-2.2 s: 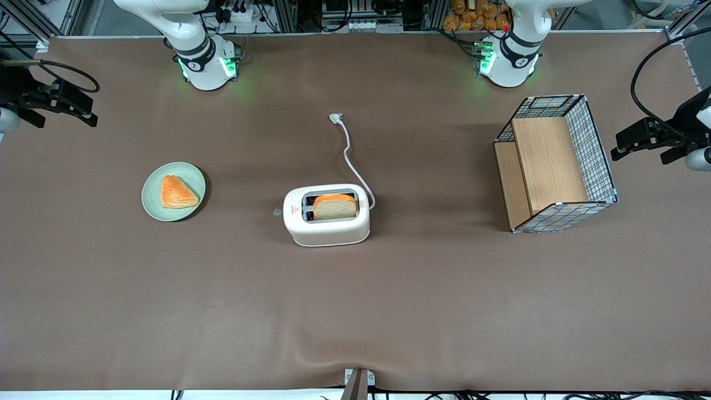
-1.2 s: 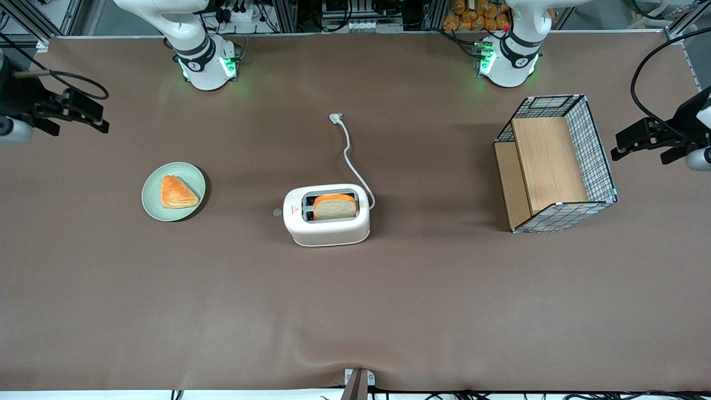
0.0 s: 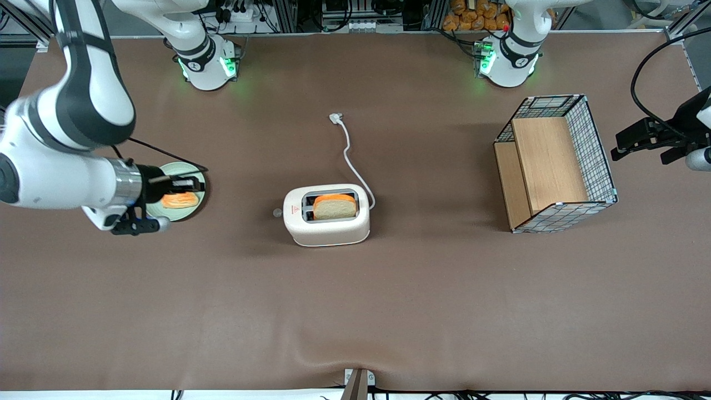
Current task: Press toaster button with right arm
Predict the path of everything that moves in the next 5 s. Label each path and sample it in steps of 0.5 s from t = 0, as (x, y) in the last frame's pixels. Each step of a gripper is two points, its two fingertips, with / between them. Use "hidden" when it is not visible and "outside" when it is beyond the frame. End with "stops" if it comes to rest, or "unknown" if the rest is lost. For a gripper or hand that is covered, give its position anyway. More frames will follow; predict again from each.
gripper: (198, 187)/(204, 186) (243, 195)/(243, 195) (263, 199)/(264, 199) (267, 202)/(267, 202) (273, 205)/(273, 205) (275, 209)/(275, 209) (281, 213)/(281, 213) (281, 214)/(282, 214) stops

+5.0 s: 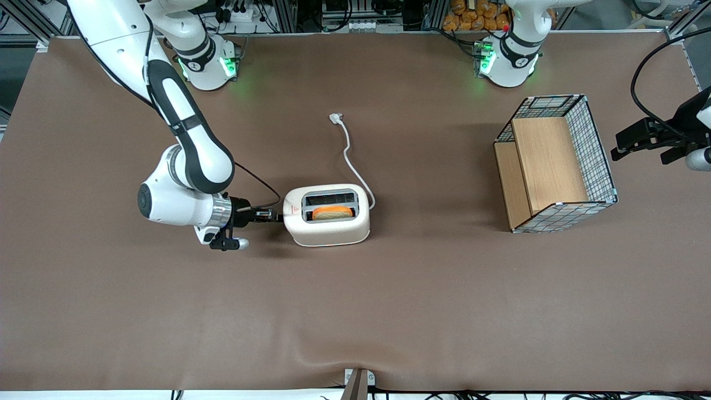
gripper: (282, 219)/(283, 218) (283, 219)/(283, 219) (283, 219)/(283, 219) (282, 219)/(283, 219) (275, 222)/(276, 222) (254, 230)/(270, 228) (214, 242)/(240, 233) (160, 239)/(190, 227) (111, 225)/(147, 210) (60, 155)/(106, 148) (48, 130)/(96, 127)

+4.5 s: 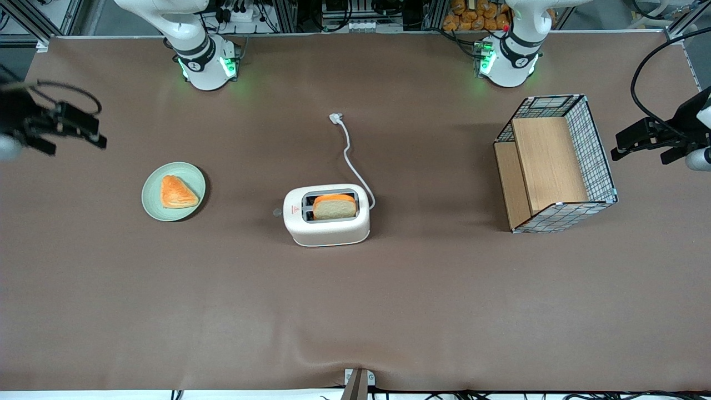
gripper: (59, 152)/(105, 146) (48, 131)/(96, 128) (48, 133)/(95, 131) (45, 133)/(92, 131) (38, 132)/(87, 131) (38, 132)/(87, 131) (38, 132)/(87, 131) (38, 132)/(87, 131) (27, 131)/(77, 132) (21, 131)/(70, 133) (20, 131)/(69, 133)

